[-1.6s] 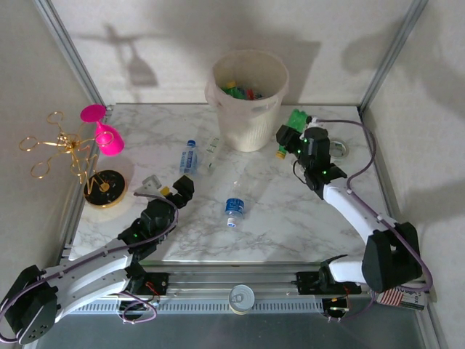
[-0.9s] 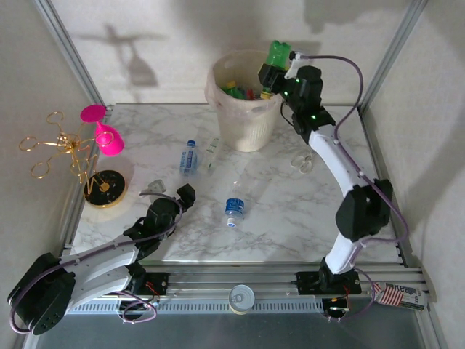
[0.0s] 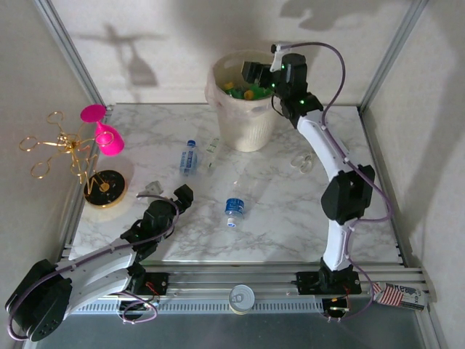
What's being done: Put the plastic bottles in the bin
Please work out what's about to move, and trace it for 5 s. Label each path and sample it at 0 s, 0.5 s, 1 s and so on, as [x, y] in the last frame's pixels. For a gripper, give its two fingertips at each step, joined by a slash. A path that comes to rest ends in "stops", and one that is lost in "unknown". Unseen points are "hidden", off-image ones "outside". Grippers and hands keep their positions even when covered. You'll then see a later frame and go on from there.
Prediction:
clear bottle with blue label and white cap: [237, 200] [237, 200] [237, 200] [238, 201] [240, 201] [239, 189] [242, 140] [250, 91] [245, 87] stops
robot's left gripper: [167, 197]/[185, 186] [170, 193]/[188, 181] [173, 186]/[191, 175] [177, 186]/[195, 175] [179, 187]/[197, 176] [179, 186]/[197, 175] [171, 183]/[189, 171] [163, 188]/[180, 176] [156, 192]/[173, 180] [153, 193]/[170, 180] [156, 181]/[176, 169]
robot's right gripper: [247, 65]/[269, 66] [237, 120]/[262, 116] [232, 185]/[256, 188] [226, 205]/[247, 211] [232, 206]/[247, 211] [232, 204]/[246, 206] [229, 150]/[244, 149] [245, 76]/[262, 75] [248, 74]/[263, 76] [245, 72]/[269, 74] [263, 105]/[287, 106]

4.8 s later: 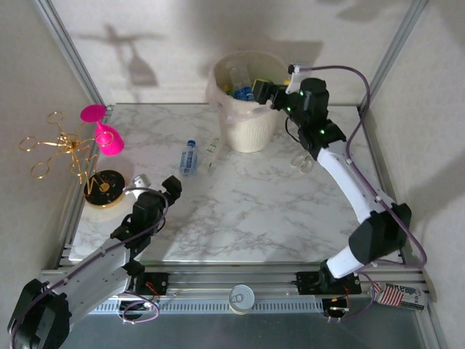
small water bottle with blue cap: [189, 159] [190, 159] [190, 159] [190, 155] [184, 135] [177, 115] [224, 78] [262, 61] [267, 75] [267, 90] [267, 90]
robot's left gripper: [153, 191]/[172, 178] [157, 167]/[178, 156] [172, 163]/[194, 156] [176, 166]/[195, 161] [178, 164]/[191, 161] [176, 129]/[189, 125] [214, 84]/[228, 82] [261, 73]/[275, 72] [260, 83]/[280, 82] [249, 80]/[275, 80] [200, 113]/[227, 111]
robot's right gripper: [258, 82]/[284, 84] [265, 146]/[287, 148] [266, 156]/[286, 159] [266, 159]/[286, 162] [267, 158]/[287, 161] [266, 159]/[286, 162] [266, 159]/[286, 162] [272, 162]/[291, 165] [274, 164]/[294, 167] [272, 164]/[292, 168] [265, 167]/[285, 170]

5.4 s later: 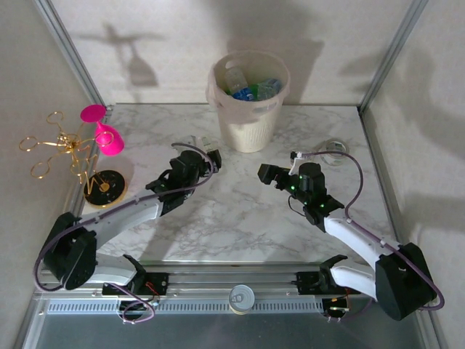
clear bottle with white-green label: [210, 153] [210, 153] [207, 155] [203, 156] [204, 155] [222, 162] [236, 168] [239, 169] [259, 136] [260, 108] [260, 79]
robot's left gripper: [188, 157]/[213, 152] [199, 161]/[223, 156] [199, 158]/[219, 153] [198, 162]/[210, 159] [198, 159]/[211, 157] [216, 168]/[229, 171] [231, 172]/[244, 178] [222, 169]/[248, 178] [181, 160]/[205, 156] [166, 177]/[187, 168] [159, 184]/[180, 175]
robot's right gripper: [261, 166]/[280, 169] [268, 165]/[287, 168] [271, 167]/[291, 170] [270, 168]/[291, 171] [259, 161]/[278, 164] [237, 159]/[252, 158] [233, 159]/[245, 158] [238, 159]/[247, 159] [262, 118]/[275, 118] [266, 40]/[281, 41] [258, 44]/[272, 45]

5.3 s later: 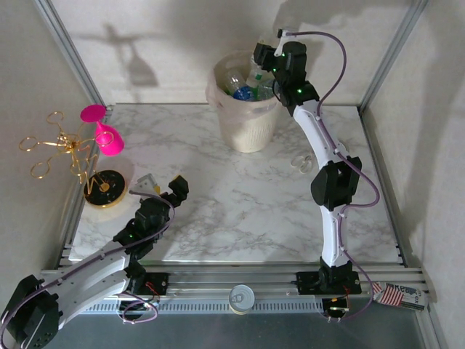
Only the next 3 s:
clear bottle with white-green label: [260, 63] [243, 76] [240, 80] stops
robot's left gripper: [158, 185]/[178, 175] [158, 186]/[178, 175] [148, 184]/[168, 172] [131, 177]/[153, 163] [124, 170]/[149, 158] [125, 173]/[150, 164] [128, 170]/[153, 163]
robot's right gripper: [260, 45]/[274, 48] [254, 49]/[277, 53] [262, 60]/[288, 62] [294, 120]/[323, 122] [301, 163]/[326, 164] [318, 170]/[343, 176] [316, 166]/[341, 170]

